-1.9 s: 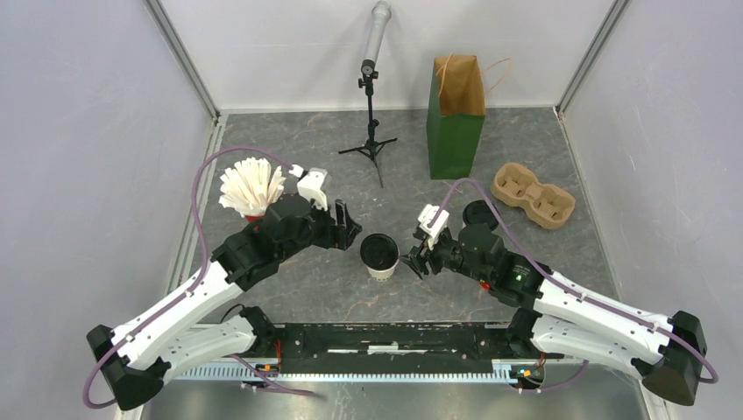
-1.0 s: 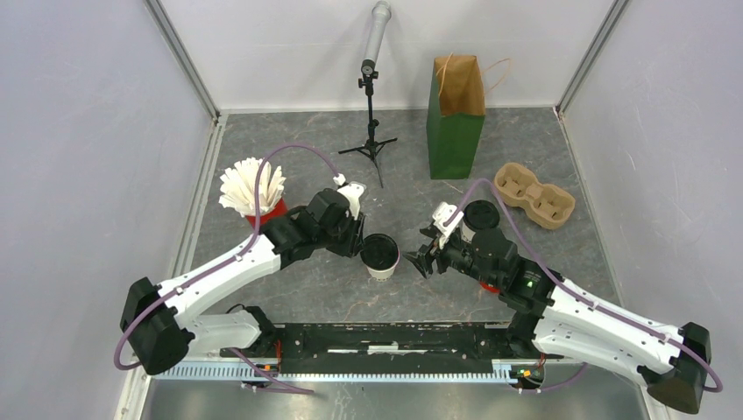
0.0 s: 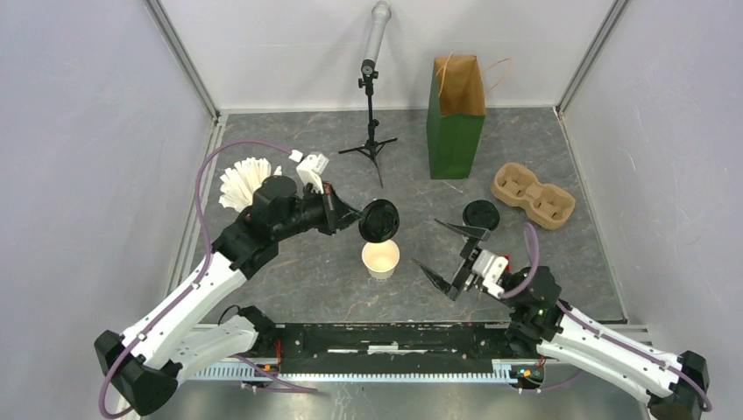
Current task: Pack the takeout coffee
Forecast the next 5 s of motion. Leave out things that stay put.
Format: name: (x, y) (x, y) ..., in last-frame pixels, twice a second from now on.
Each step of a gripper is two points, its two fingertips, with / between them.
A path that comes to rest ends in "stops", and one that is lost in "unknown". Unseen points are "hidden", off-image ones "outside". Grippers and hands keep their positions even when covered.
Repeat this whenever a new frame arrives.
black cup lid: (378, 220) (386, 225) (393, 229) (396, 230) (396, 228) (397, 223) (395, 221) (394, 235) (385, 249) (380, 254) (382, 254)
robot's left gripper: (363, 214)/(363, 214) (384, 226)/(384, 226) (386, 226)/(386, 226) (387, 224)/(387, 224) (388, 225)/(388, 225) (386, 225)/(387, 224) (357, 222)/(374, 222) (333, 241)/(356, 240) (330, 254)/(352, 253) stops
robot's right gripper: (411, 258)/(432, 221) (401, 257)/(423, 219) (393, 251)/(416, 214) (388, 249)/(411, 212) (386, 249)/(408, 214) (388, 244)/(409, 212) (388, 236)/(407, 206) (392, 248)/(411, 223) (384, 258)/(402, 234) (373, 263)/(390, 240) (372, 263)/(389, 239)

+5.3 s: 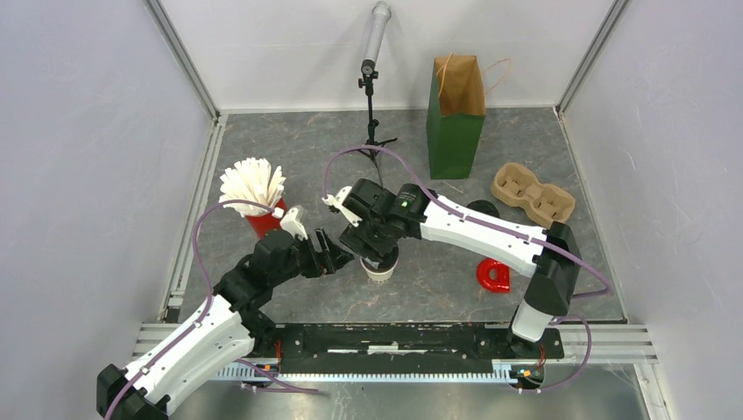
robot's left gripper: (331, 258)/(351, 255) (332, 259)/(352, 256) (335, 259)/(356, 257) (338, 258)/(358, 259) (345, 251)/(365, 252) (353, 247)/(369, 249) (358, 250)/(366, 250) (361, 251)/(367, 251) (363, 251)/(370, 252) (354, 246)/(367, 248) (354, 260)/(364, 259)
robot's right gripper: (371, 260)/(387, 236) (371, 265)/(387, 240) (368, 266)/(386, 238) (378, 258)/(397, 228) (395, 249)/(410, 230) (381, 246)/(392, 229) (381, 256)/(390, 241) (379, 257)/(390, 241) (377, 257)/(386, 245) stops

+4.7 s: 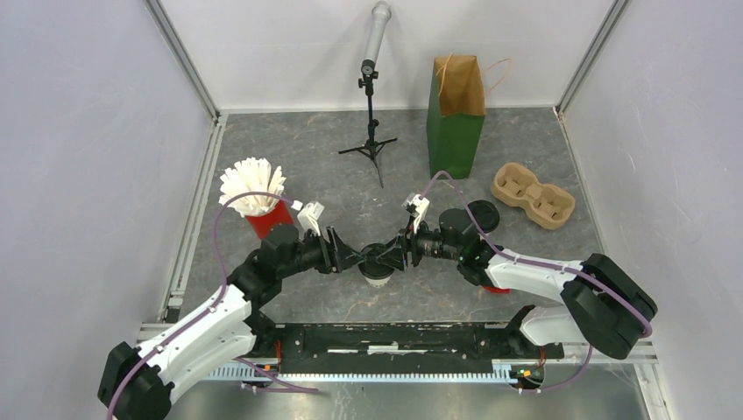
robot's left gripper: (352, 255)/(365, 256) (355, 261)/(365, 260) (357, 261)/(363, 259) (361, 256)/(366, 254) (360, 258)/(372, 255) (368, 260)/(374, 259) (367, 258)/(373, 258) (368, 258)/(374, 258) (369, 257)/(373, 257) (366, 257)/(374, 257) (367, 238)/(379, 238)
robot's right gripper: (378, 258)/(387, 247) (379, 258)/(387, 247) (380, 260)/(388, 248) (384, 259)/(392, 248) (387, 259)/(396, 250) (388, 262)/(400, 249) (386, 249)/(396, 239) (386, 252)/(393, 245) (393, 256)/(398, 249) (393, 256)/(403, 244) (399, 251)/(413, 235)

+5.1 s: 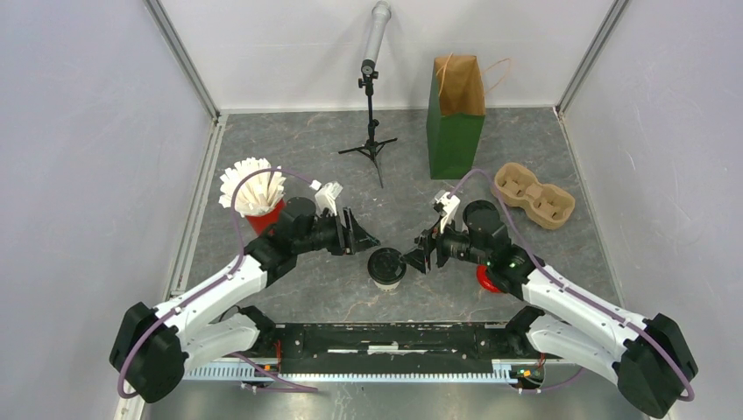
robot's left gripper: (366, 242)/(378, 242) (366, 252)/(375, 252) (369, 253)/(375, 253) (369, 253)/(374, 253) (369, 254)/(374, 254) (369, 231)/(384, 231) (337, 214)/(361, 220) (310, 225)/(337, 234) (283, 228)/(313, 239) (270, 226)/(302, 235) (249, 227)/(282, 232)
robot's right gripper: (400, 257)/(414, 241) (404, 272)/(414, 260) (402, 278)/(410, 268) (399, 277)/(408, 268) (404, 284)/(413, 277) (399, 260)/(417, 241) (382, 275)/(400, 247) (375, 277)/(393, 246) (372, 275)/(388, 248) (358, 263)/(373, 239) (344, 244)/(364, 216)

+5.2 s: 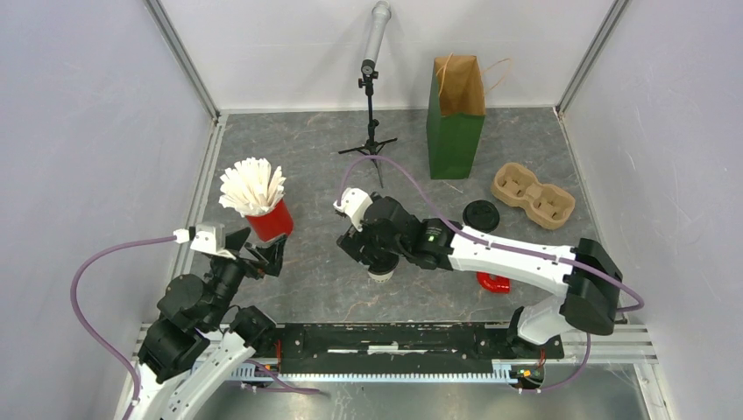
black cup lid: (382, 259) hidden hidden hidden hidden (332, 198) stops
white paper cup: (382, 262) (382, 262) (380, 261) (364, 246) (334, 210) (333, 205) stops
robot's left gripper: (251, 227)/(284, 231) (252, 226)/(285, 231) (253, 226)/(286, 231) (252, 226)/(285, 231) (250, 227)/(283, 231) (249, 226)/(282, 231) (248, 226)/(282, 230) (256, 226)/(289, 232) (286, 231)/(313, 239) (290, 237)/(313, 237) (300, 243)/(322, 242)
robot's right gripper: (353, 250)/(373, 221) (366, 267)/(385, 238) (367, 266)/(384, 239) (352, 253)/(368, 227) (318, 211)/(337, 188) (317, 207)/(337, 182) (321, 185)/(345, 160) (395, 148)/(426, 129) (425, 98)/(458, 84) (424, 88)/(456, 75) (423, 100)/(450, 90)

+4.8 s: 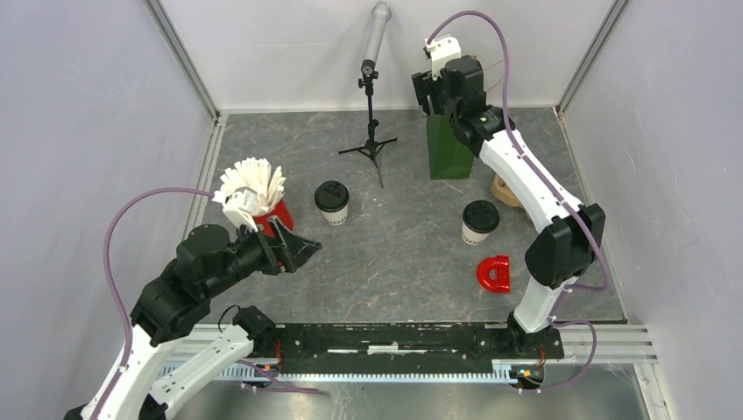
green paper bag: (455, 118) (447, 117) (441, 115) (452, 100) (454, 102) (433, 164) (418, 203) (406, 233) stops
robot's left gripper: (298, 243)/(321, 243) (303, 240)/(326, 239) (303, 233)/(327, 231) (310, 232)/(335, 230) (307, 225)/(331, 225) (305, 219)/(331, 215) (303, 217)/(330, 203) (305, 222)/(333, 208) (320, 214)/(350, 206) (339, 205)/(363, 200) (343, 207)/(362, 204)
robot's right gripper: (427, 95)/(456, 84) (427, 99)/(439, 95) (431, 88)/(431, 88) (452, 64)/(452, 64) (469, 79)/(469, 79) (443, 149)/(443, 149) (421, 187)/(421, 187) (406, 232)/(409, 224) (405, 211)/(419, 185) (443, 164)/(464, 151) (468, 189)/(483, 184)

